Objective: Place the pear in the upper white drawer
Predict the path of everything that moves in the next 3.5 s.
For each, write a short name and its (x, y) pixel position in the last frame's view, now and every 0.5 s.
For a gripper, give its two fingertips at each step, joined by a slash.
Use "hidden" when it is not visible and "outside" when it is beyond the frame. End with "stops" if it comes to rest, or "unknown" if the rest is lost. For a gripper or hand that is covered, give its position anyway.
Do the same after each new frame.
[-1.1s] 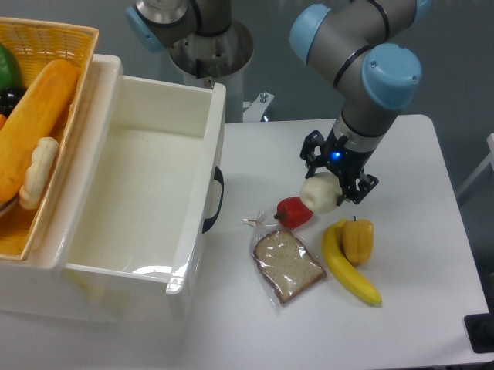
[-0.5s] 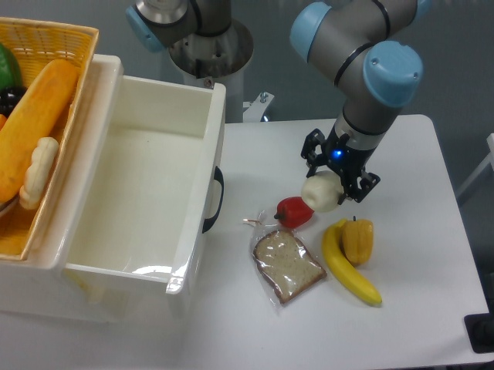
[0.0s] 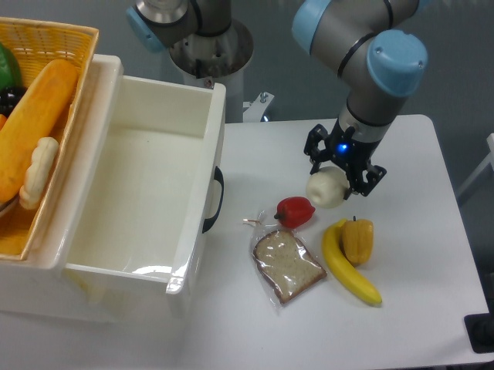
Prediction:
pale pear: (327, 187) (315, 178) (280, 162) (223, 146) (181, 142) (151, 148) (133, 216) (118, 253)
gripper: (341, 193)/(318, 176) (333, 187)/(307, 173) (304, 164)/(272, 152) (245, 147)/(212, 135) (189, 145)/(155, 130) (175, 147)/(134, 127) (180, 148)/(132, 124) (198, 153)/(148, 131)

